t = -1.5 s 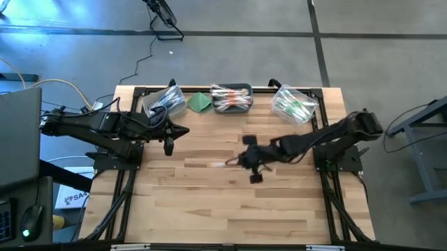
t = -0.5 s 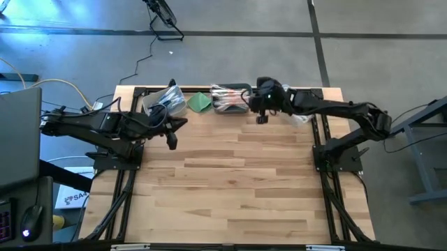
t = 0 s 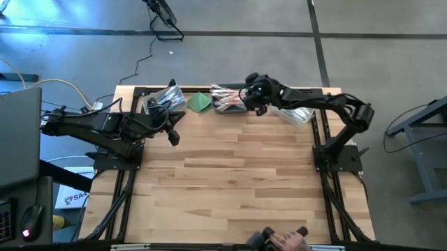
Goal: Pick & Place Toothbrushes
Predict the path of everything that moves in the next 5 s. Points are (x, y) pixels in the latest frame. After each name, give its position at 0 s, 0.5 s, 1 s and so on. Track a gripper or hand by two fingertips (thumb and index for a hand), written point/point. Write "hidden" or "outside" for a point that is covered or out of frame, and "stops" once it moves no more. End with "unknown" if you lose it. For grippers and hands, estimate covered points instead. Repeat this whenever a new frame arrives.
hand on the right: (270, 238)/(275, 234) (267, 234)/(271, 229) (263, 230)/(267, 225) (262, 229)/(267, 224) (265, 226)/(269, 222) (265, 234)/(270, 229) outside outside outside outside outside
robot's left gripper: (185, 112)/(185, 112) (184, 112)/(184, 112) (184, 112)/(184, 112) (184, 112)/(184, 112) (185, 113)/(185, 113) (185, 113)/(185, 113) (185, 113)/(185, 113) (188, 120)/(188, 120) (192, 128)/(192, 128) (193, 141)/(193, 141) (194, 142)/(194, 142)
robot's right gripper: (245, 94)/(245, 94) (241, 97)/(241, 97) (240, 94)/(240, 94) (240, 91)/(240, 90) (241, 92)/(240, 88) (240, 86)/(240, 82) (233, 93)/(233, 92) (227, 110)/(227, 110) (228, 120)/(228, 120) (231, 129)/(231, 129) (230, 131)/(230, 131)

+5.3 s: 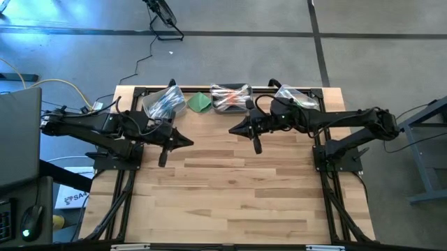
robot's left gripper: (193, 143)/(193, 143) (193, 143)/(193, 143) (187, 149)/(187, 149) (180, 141)/(180, 141) (162, 139)/(162, 139) (156, 139)/(156, 139) (157, 138)/(157, 138) (170, 148)/(170, 148) (175, 152)/(175, 152) stops
robot's right gripper: (230, 131)/(230, 131) (230, 131)/(230, 131) (234, 137)/(234, 137) (254, 128)/(254, 128) (271, 122)/(271, 122) (290, 124)/(290, 124) (308, 121)/(308, 121) (312, 121)/(312, 121) (311, 121)/(311, 121) (315, 122)/(315, 121) (333, 124)/(333, 124)

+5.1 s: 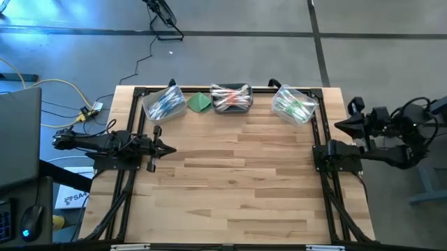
robot's right gripper: (333, 125)/(333, 124) (321, 125)/(321, 125) (292, 134)/(292, 134) (281, 139)/(281, 139) stops

